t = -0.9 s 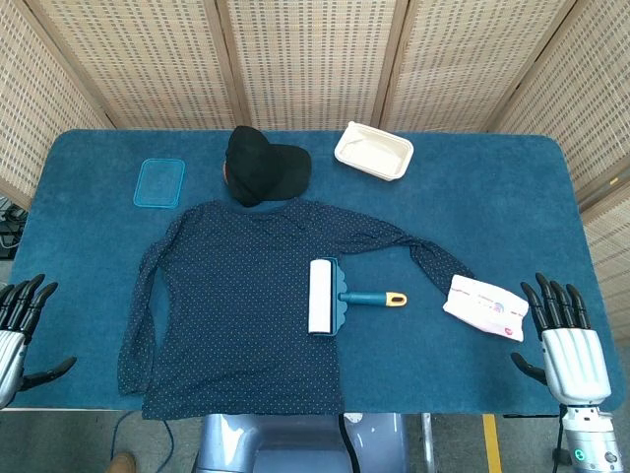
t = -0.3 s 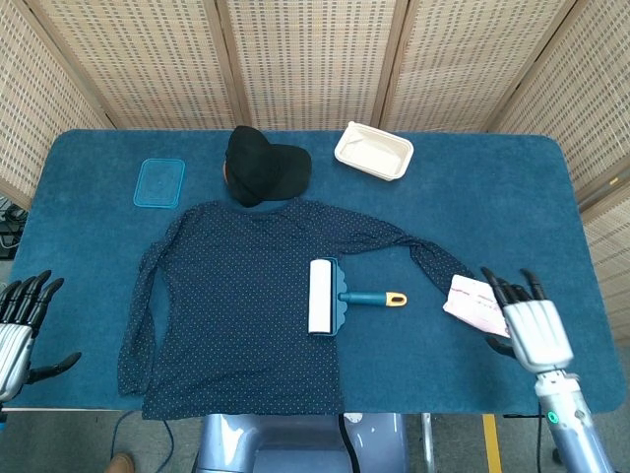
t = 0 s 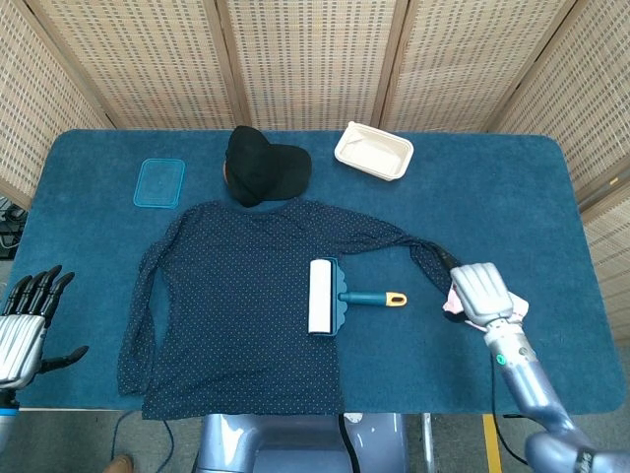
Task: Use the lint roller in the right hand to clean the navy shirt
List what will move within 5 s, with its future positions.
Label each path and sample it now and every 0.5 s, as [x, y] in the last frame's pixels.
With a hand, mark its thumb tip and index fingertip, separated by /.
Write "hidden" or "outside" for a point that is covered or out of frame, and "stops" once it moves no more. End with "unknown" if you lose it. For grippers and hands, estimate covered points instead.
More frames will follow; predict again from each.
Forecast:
teal lint roller with white roll: [343, 297] [343, 297] [343, 297] [343, 297] [343, 298] [334, 290] [298, 295] [279, 299] [309, 285] [328, 277] [293, 295]
left robot hand: [88, 347]/[74, 273] [85, 344]/[70, 270] [84, 342]/[69, 268] [86, 342]/[71, 268] [85, 341]/[70, 267] [85, 339]/[69, 266] [81, 337]/[63, 263] [78, 334]/[60, 260] [77, 333]/[60, 259] [81, 333]/[65, 259] [78, 331]/[59, 258]
right robot hand: [445, 314]/[431, 246] [374, 319]/[362, 268] [370, 310]/[359, 275] [369, 308]/[359, 278] [369, 307]/[360, 282] [362, 296]/[352, 273] [322, 291]/[309, 275] [301, 287]/[285, 276] [333, 273]/[316, 265] [350, 268]/[334, 259] [318, 287]/[299, 277]

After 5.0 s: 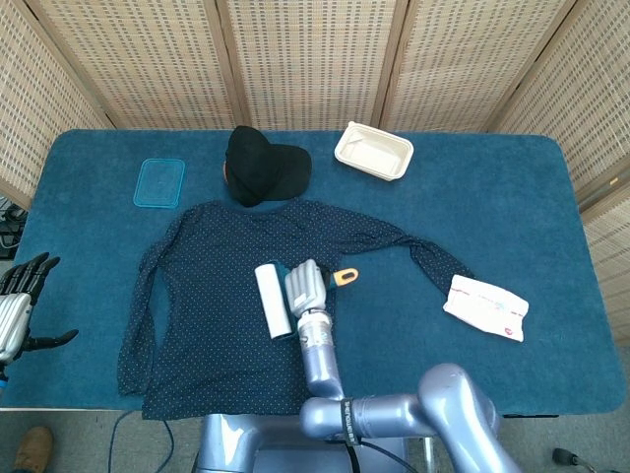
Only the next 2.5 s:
teal lint roller with white roll: [293, 295] [269, 306] [312, 281] [338, 268] stops
right robot hand: [318, 287]/[299, 277] [294, 295]/[276, 287] [337, 274]/[321, 263] [367, 262]/[344, 239] [390, 253]/[359, 212] [413, 240]/[391, 197]

